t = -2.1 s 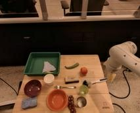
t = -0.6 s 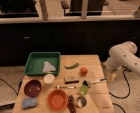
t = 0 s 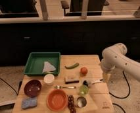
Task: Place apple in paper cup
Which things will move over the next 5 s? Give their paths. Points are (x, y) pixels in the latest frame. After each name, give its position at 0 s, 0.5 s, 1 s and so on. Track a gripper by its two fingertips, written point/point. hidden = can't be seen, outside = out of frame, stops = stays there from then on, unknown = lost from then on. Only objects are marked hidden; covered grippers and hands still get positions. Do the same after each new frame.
robot's right gripper: (104, 82)/(99, 67) (102, 82)/(97, 67) (100, 81)/(94, 68) (98, 81)/(92, 67) (97, 80)/(91, 67) (96, 80)/(90, 68) (95, 80)/(89, 68) (95, 80)/(87, 68) (94, 80)/(86, 68) (93, 79)/(85, 69) (92, 79)/(84, 69)

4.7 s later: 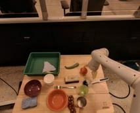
red apple: (84, 71) (85, 73) (86, 76) (85, 75) stops
robot's right gripper: (93, 79)/(84, 69) (92, 79)/(83, 69) (92, 80)/(83, 70) (93, 80)/(83, 71) (93, 81)/(83, 71) (93, 81)/(83, 72) (93, 82)/(82, 72) (92, 81)/(82, 72) (92, 80)/(81, 71) (92, 79)/(81, 71) (88, 78)/(82, 74)

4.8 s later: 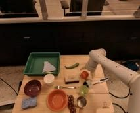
red apple: (84, 75) (83, 75) (81, 74) (79, 74) (77, 74) (76, 74) (74, 73) (72, 73) (69, 73) (66, 73) (63, 74)
white paper cup: (49, 80) (49, 80) (49, 80) (49, 80) (49, 80) (49, 80) (49, 80) (49, 80) (48, 80) (47, 80) (46, 80)
robot's right gripper: (90, 79)/(81, 73) (86, 77)/(84, 76) (85, 77)/(85, 77) (85, 76)/(84, 76) (84, 75)/(83, 74) (79, 74)/(78, 73) (77, 74)/(76, 73) (72, 74)/(71, 74) (66, 74)/(65, 74) (61, 75)/(60, 75) (56, 76)/(55, 76)

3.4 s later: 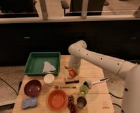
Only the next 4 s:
red apple: (73, 73) (70, 73) (67, 73) (64, 74) (61, 74) (58, 74) (55, 74) (52, 74) (49, 74)
white paper cup: (49, 80) (48, 80) (47, 80) (46, 80) (45, 80) (44, 80) (43, 80) (42, 80) (42, 80)
purple bowl: (33, 88) (32, 88) (32, 88) (31, 88) (31, 89) (30, 89) (30, 89) stops
robot's right gripper: (72, 74)/(71, 74) (66, 74)/(66, 74) (62, 75)/(62, 75) (57, 76)/(56, 76) (54, 77)/(53, 76) (51, 77)/(50, 77) (49, 77)/(48, 77) (46, 77)/(45, 77) (47, 76)/(46, 76)

